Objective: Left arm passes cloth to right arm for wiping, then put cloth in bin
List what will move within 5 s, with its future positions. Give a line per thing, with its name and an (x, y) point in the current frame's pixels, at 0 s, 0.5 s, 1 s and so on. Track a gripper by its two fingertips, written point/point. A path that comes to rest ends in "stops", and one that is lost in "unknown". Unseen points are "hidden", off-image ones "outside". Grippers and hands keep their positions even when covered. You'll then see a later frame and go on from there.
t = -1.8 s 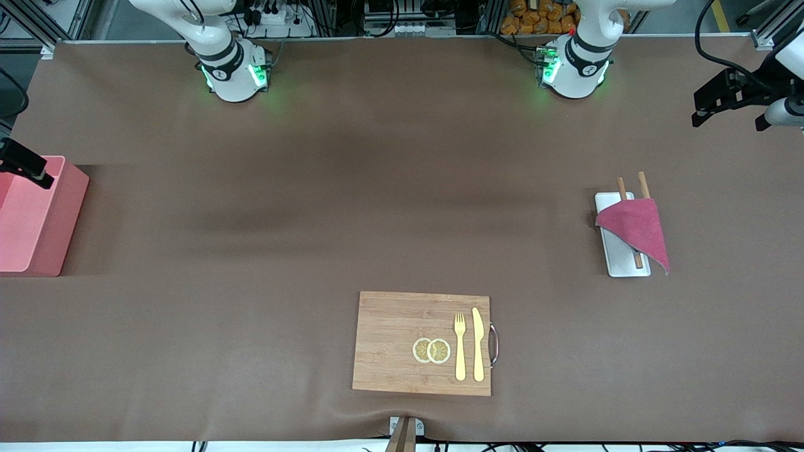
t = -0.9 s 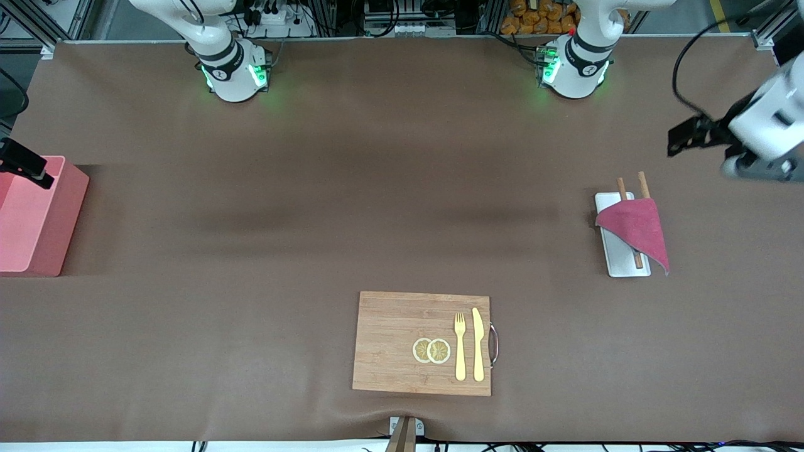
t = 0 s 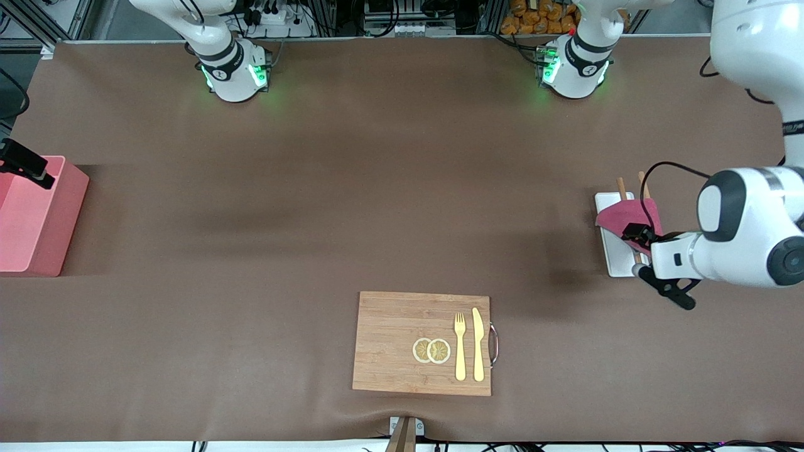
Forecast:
pink cloth: (637, 227) (637, 227) (637, 227) (637, 227) (638, 227) (639, 225) (639, 225) (639, 223) (641, 215) (630, 190) (544, 201)
robot's left gripper: (625, 237)/(656, 259) (604, 244)/(630, 268) (605, 244)/(632, 269) (588, 237)/(613, 260) (597, 223)/(624, 244) (593, 215)/(620, 232) (602, 217)/(610, 222) (603, 228)/(604, 228) (644, 208)/(645, 208) (659, 166)/(660, 166) (564, 175)/(565, 175)
robot's right gripper: outside/(49, 184) outside/(50, 184) outside/(50, 184) outside/(50, 184) outside/(51, 185) outside/(52, 185) outside/(50, 185) outside/(49, 185) (0, 179)/(53, 183) (32, 167)/(77, 170) (121, 141)/(148, 162)

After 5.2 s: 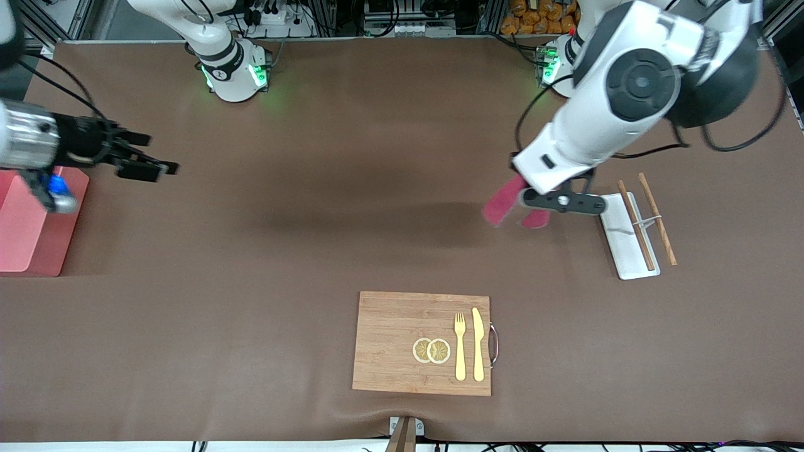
pink cloth: (515, 205) (425, 208) (353, 201) (355, 193) (359, 189) (352, 189) (320, 187) (303, 205) (285, 220) (216, 237) (134, 239)
robot's left gripper: (529, 178)/(530, 178) (421, 186)/(421, 186) (351, 177)/(352, 177) (338, 167)/(339, 167) (338, 167)/(339, 167) (339, 169)/(340, 169) (336, 175)/(367, 173) (446, 240)/(484, 225) (541, 266)/(580, 247) (613, 254)/(652, 233) (648, 217)/(694, 204)
robot's right gripper: (153, 141)/(179, 167) (248, 149)/(270, 184) (294, 168)/(310, 204) (329, 172)/(343, 208) (356, 174)/(364, 193) (353, 187)/(353, 188) (321, 193)/(321, 194) (300, 215)/(301, 215) (284, 227)/(284, 227) (208, 246)/(209, 246) (127, 248)/(127, 248)

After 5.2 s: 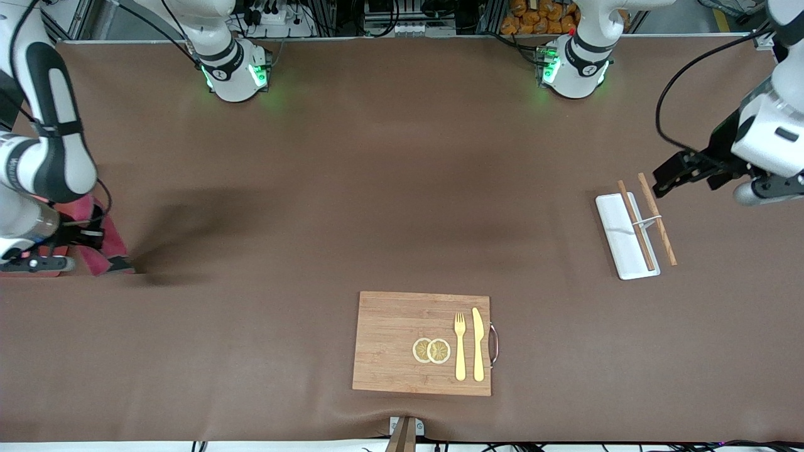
pink cloth: (98, 237) (117, 241) (181, 236) (244, 232) (194, 232) (76, 234) (5, 216) (12, 213) (35, 205) stops
robot's left gripper: (658, 193)/(708, 185) (678, 142)/(733, 150) (671, 130)/(726, 141) (672, 143)/(729, 154) (661, 153)/(717, 164) stops
robot's right gripper: (93, 244)/(94, 244) (120, 247)/(121, 247) (218, 248)/(218, 249) (277, 236)/(277, 236) (203, 247)/(204, 248) (71, 239)/(71, 239) outside outside outside outside (37, 239)/(82, 226)

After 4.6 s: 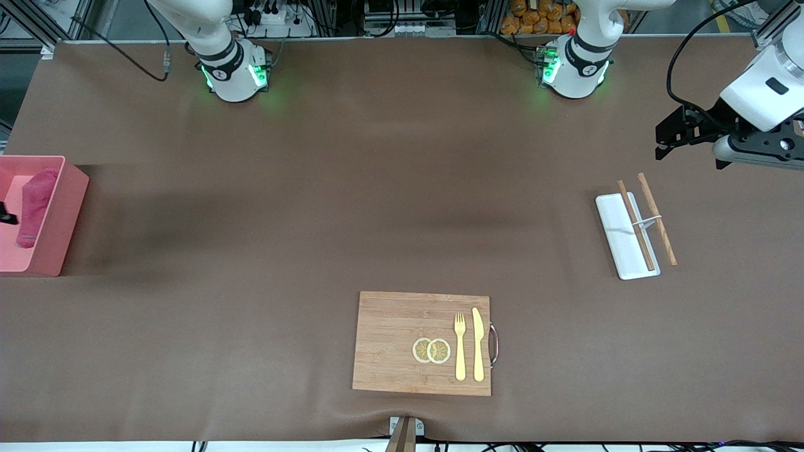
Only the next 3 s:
robot's right gripper: outside/(14, 220) (53, 238)/(99, 227) (56, 204)/(106, 203) outside/(34, 143) outside/(47, 137) outside/(53, 143) (5, 145)/(60, 147)

